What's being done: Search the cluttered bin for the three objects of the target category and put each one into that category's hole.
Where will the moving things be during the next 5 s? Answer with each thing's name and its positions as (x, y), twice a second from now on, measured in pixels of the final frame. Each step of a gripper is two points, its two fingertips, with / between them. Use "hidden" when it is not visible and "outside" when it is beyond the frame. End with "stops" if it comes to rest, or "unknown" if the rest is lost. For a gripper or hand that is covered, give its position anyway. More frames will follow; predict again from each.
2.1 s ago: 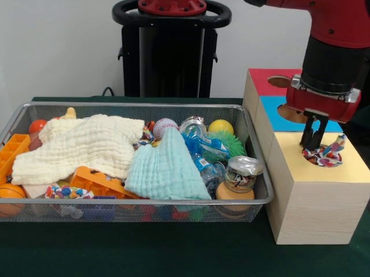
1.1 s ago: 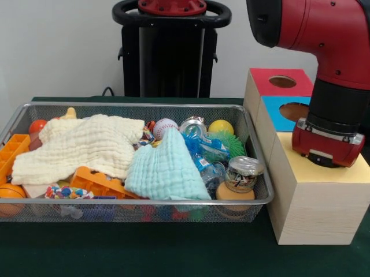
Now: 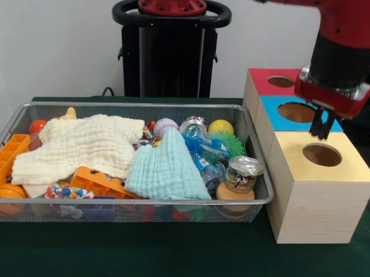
gripper: (315, 126)/(315, 126) (334, 63)/(334, 63) (323, 45)/(323, 45) (244, 59)/(244, 59) (233, 64)/(233, 64) (240, 55)/(240, 55) (217, 48)/(217, 48) (236, 68)/(236, 68) (221, 94)/(221, 94) (178, 103)/(178, 103) (176, 96)/(176, 96)

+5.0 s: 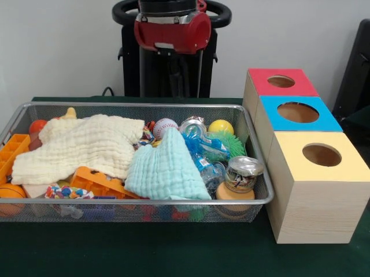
gripper: (176, 96)/(176, 96) (149, 118)/(141, 116) (120, 140)/(96, 135) (103, 149)/(80, 144) (112, 140)/(87, 137) (123, 131)/(98, 130) (107, 128)/(84, 127) (111, 134)/(88, 134) (130, 173)/(108, 173) (140, 190)/(119, 192) (133, 185)/(111, 188)

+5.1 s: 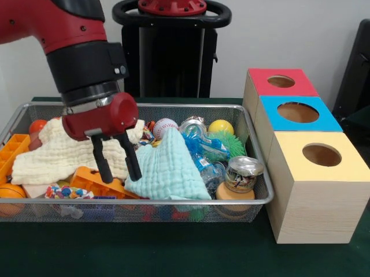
gripper: (129, 177)/(107, 180) (104, 121)/(78, 123) (106, 124)/(78, 125) (111, 147)/(81, 148) (106, 154)/(76, 155) (85, 153)/(57, 153) (85, 169)/(57, 169) (117, 191)/(91, 194) (125, 203)/(100, 206) (109, 200)/(83, 204) (83, 180)/(56, 183)

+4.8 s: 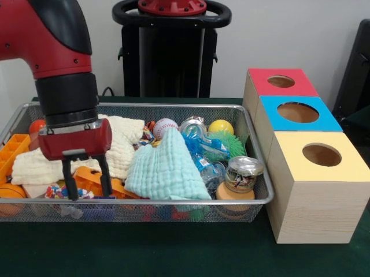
gripper: (98, 194)/(73, 198) (81, 178)/(53, 181) (108, 187)/(81, 190) (124, 193)/(98, 197) (96, 170)/(70, 174) (77, 143)/(50, 145) (137, 158)/(112, 160) (204, 163)/(183, 168) (135, 163)/(112, 165) (86, 149)/(65, 148) (98, 175)/(76, 174)

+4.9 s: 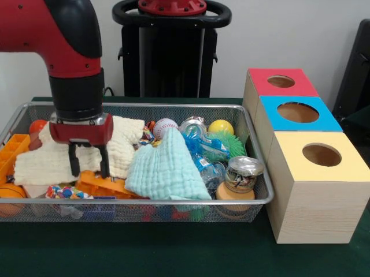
long orange toy brick: (109, 190) (121, 194) (121, 194) (118, 192) stops
gripper: (98, 175)/(76, 174) (108, 189)/(87, 188) (108, 187)/(87, 187) (101, 186)/(81, 186) (97, 192)/(75, 192) (100, 193)/(78, 193) (96, 185)/(74, 186) (72, 167)/(50, 167) (70, 163)/(48, 163) (110, 181)/(88, 183) (121, 182)/(100, 184)

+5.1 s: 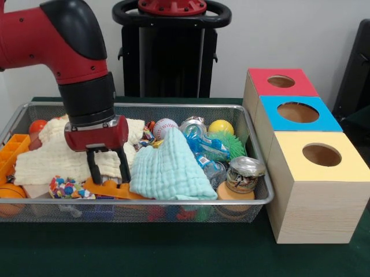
gripper: (121, 182)/(100, 184) (113, 179)/(92, 181) (92, 171)/(70, 172) (85, 159)/(58, 158) (81, 168)/(54, 166) (72, 181)/(46, 179) (82, 194)/(58, 193) (83, 206)/(60, 204) (79, 209)/(65, 208) (74, 209)/(70, 209) (73, 205)/(70, 205)

